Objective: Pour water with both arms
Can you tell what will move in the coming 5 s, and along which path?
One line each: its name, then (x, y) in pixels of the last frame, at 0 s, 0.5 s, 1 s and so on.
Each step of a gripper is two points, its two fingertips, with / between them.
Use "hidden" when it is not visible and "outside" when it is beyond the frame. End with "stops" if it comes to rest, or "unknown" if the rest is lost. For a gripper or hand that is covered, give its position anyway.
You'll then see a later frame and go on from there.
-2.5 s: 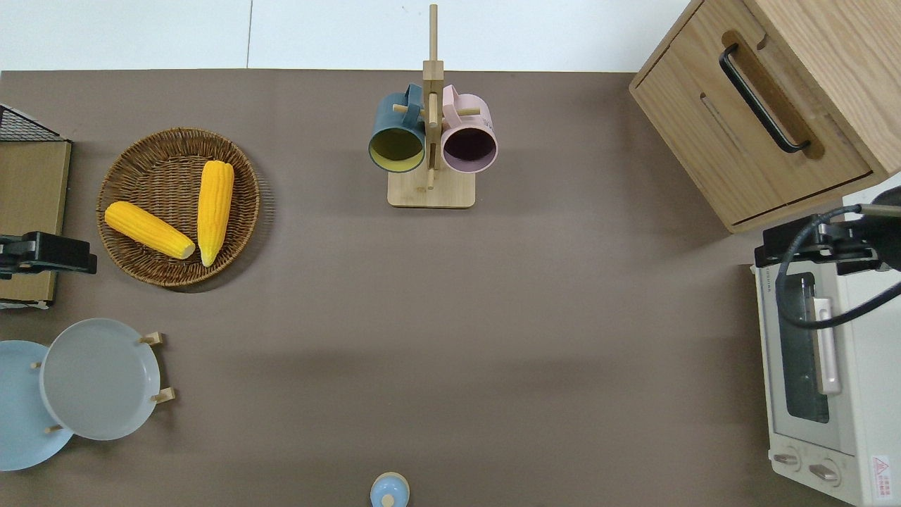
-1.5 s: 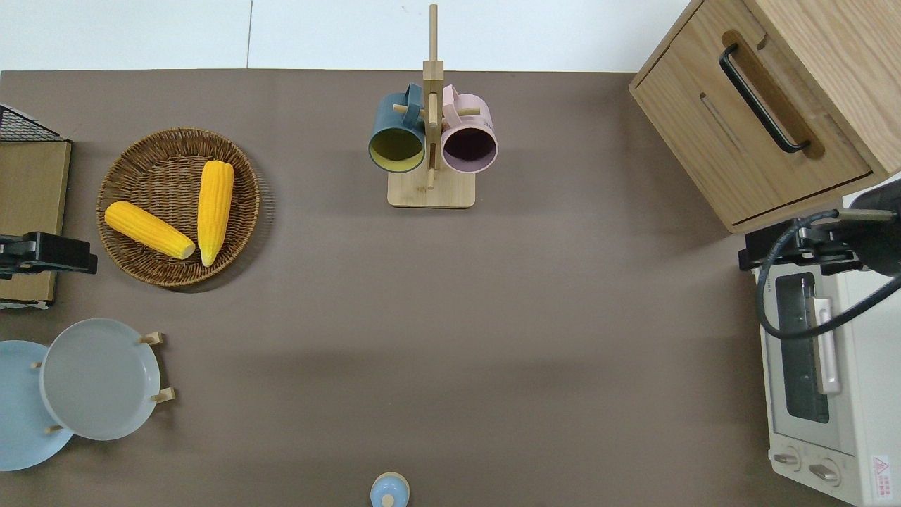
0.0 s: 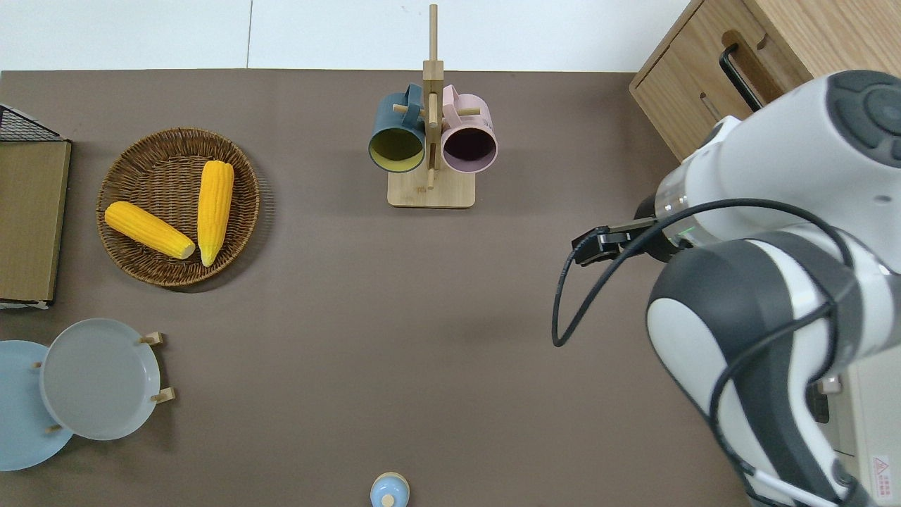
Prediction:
pink mug: (469, 134) (469, 134) (469, 134) (469, 134) (469, 134) (469, 134) (474, 132) (483, 128) (493, 125) (527, 134) (570, 148)
right gripper: (628, 239)/(636, 259) (560, 218)/(576, 236) (521, 194)/(543, 206) (496, 171)/(521, 179) (490, 162)/(513, 168) (483, 152)/(505, 156) (485, 146)/(505, 149) (495, 142)/(511, 145) (504, 139)/(518, 142) (538, 148)/(551, 151) (581, 162)/(594, 165)

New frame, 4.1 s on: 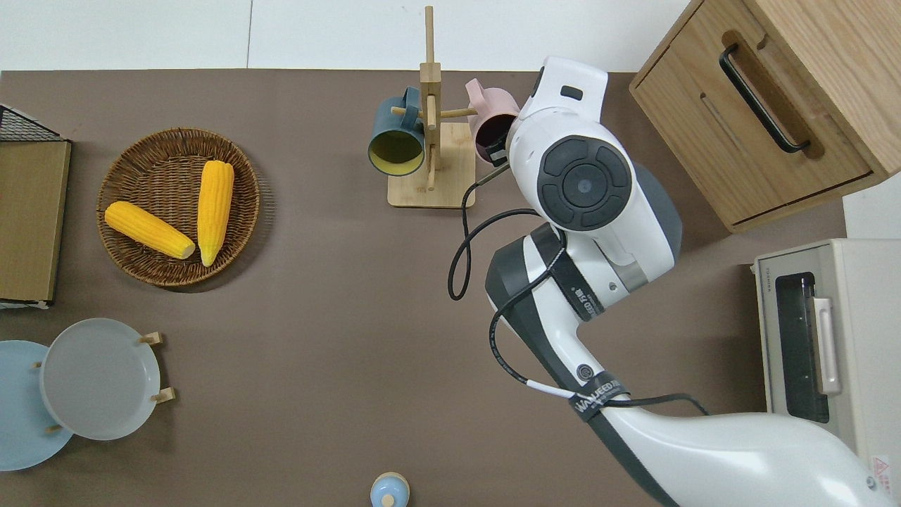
pink mug: (496, 124) (538, 138) (581, 152) (543, 238) (450, 297) (373, 319) (327, 327) (325, 313) (322, 304) stops
clear bottle with metal rim: hidden hidden hidden hidden (11, 262) (84, 304) (137, 338) (153, 353) (154, 355) (171, 361) (218, 378)
left gripper: outside outside outside outside outside outside (127, 307)/(111, 346) (145, 322)/(128, 361) (147, 324)/(131, 363) (168, 331)/(150, 369) (227, 350)/(203, 382)
right gripper: (507, 138)/(520, 141) (550, 152)/(562, 155) (593, 166)/(605, 169) (557, 248)/(569, 251) (466, 306)/(477, 310) (388, 328)/(399, 332) (341, 336)/(352, 340) (337, 321)/(353, 326) (332, 308)/(356, 316) (370, 295)/(392, 306) (481, 271)/(499, 286)

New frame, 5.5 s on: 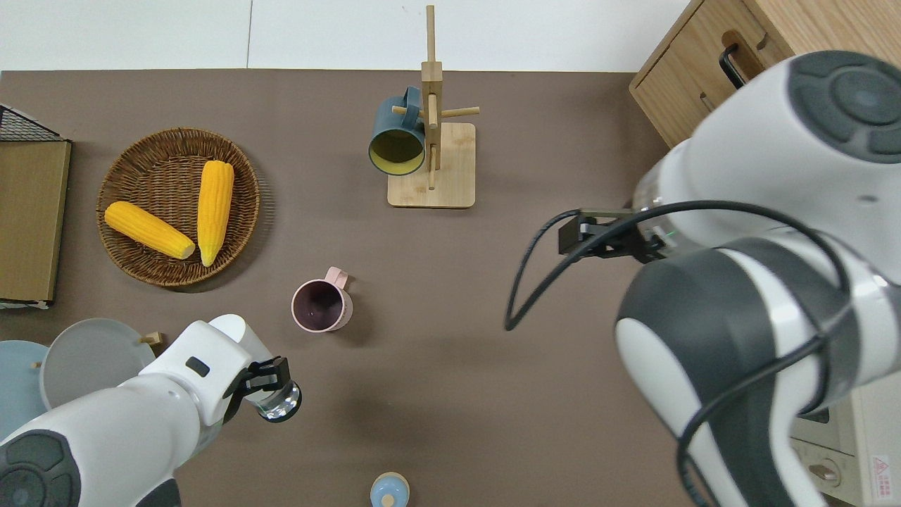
clear bottle with metal rim: (276, 399) (305, 407) (316, 399) (319, 395) (321, 396) (318, 402) (316, 405) (315, 406) (314, 406) (311, 400) (303, 382)
left gripper: (287, 372)/(260, 397) (323, 380)/(289, 398) (337, 372)/(298, 385) (342, 366)/(302, 378) (345, 362)/(303, 376) (345, 363)/(301, 379) (345, 366)/(299, 381) (344, 367)/(298, 382) (343, 367)/(297, 382) (339, 361)/(294, 378) (326, 346)/(285, 366)
right gripper: (631, 239)/(641, 259) (734, 216)/(741, 236) (754, 211)/(761, 231) (758, 208)/(765, 228) (770, 205)/(777, 225) (778, 202)/(784, 222) (796, 204)/(800, 223) (795, 208)/(800, 227) (782, 210)/(786, 230) stops

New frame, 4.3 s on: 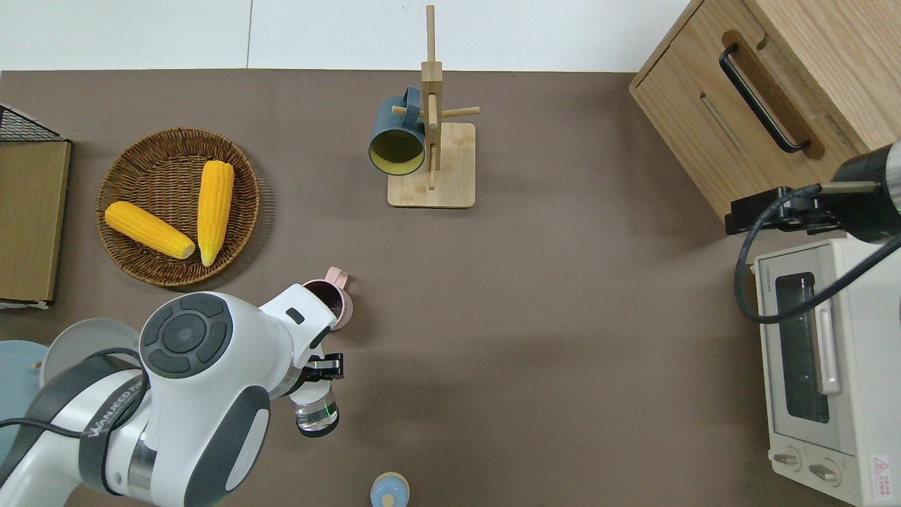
clear bottle with metal rim: (314, 406) (306, 388) (298, 370) (243, 335) (172, 294) (87, 251) (6, 227) hidden hidden hidden hidden
left gripper: (343, 366)/(297, 382) (330, 351)/(288, 370) (317, 336)/(278, 358) (255, 302)/(221, 328) (174, 260)/(147, 291) (79, 214)/(58, 251) outside outside outside outside outside

